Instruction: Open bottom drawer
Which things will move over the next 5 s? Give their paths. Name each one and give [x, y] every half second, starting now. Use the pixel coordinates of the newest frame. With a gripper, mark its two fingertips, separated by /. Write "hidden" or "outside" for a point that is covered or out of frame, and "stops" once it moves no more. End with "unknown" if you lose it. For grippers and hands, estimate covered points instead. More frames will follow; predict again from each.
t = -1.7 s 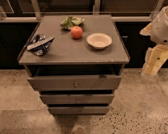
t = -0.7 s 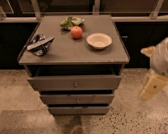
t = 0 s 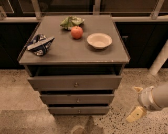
robot gripper: [133, 88]/[127, 121] [131, 89]/[125, 120] [127, 95]/[119, 123] [123, 103]/[112, 128] [118, 112]/[105, 133] [112, 116]/[105, 129] [109, 119]/[106, 125] [107, 121]/[107, 122] [104, 118]/[104, 119] [101, 115]/[100, 116] [99, 115]/[99, 116]

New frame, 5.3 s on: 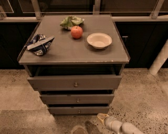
robot gripper: [98, 114]/[97, 116] [97, 111]/[96, 112] [95, 107]/[95, 108] [96, 104]/[95, 106] [97, 103]/[97, 104] [97, 103]/[96, 104] [96, 104]/[96, 105] [97, 104]/[97, 105] [97, 105]/[97, 106] [97, 106]/[96, 108] [96, 108]/[96, 109]

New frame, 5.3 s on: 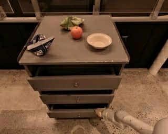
robot gripper: [96, 109]/[95, 111] [96, 109]/[95, 111] [96, 109]/[95, 110] [95, 107]/[95, 108] [95, 106]/[95, 107] [95, 105]/[95, 106] [95, 105]/[94, 106] [95, 105]/[94, 106] [95, 106]/[94, 107] [96, 108]/[95, 109] [97, 110]/[96, 111]

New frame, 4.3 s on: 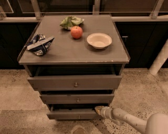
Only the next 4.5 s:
grey drawer with metal knob: [78, 112] [78, 113] [78, 114] [78, 116] [78, 117] [78, 118] stops
robot gripper: [96, 107]/[95, 108] [97, 109]/[96, 111] [98, 112]/[97, 113] [99, 114]/[99, 116] [99, 117]/[98, 118] [99, 120]/[98, 121] [99, 122]/[98, 124] [100, 125]/[99, 126] [100, 122]/[99, 123] [107, 117]/[97, 131]

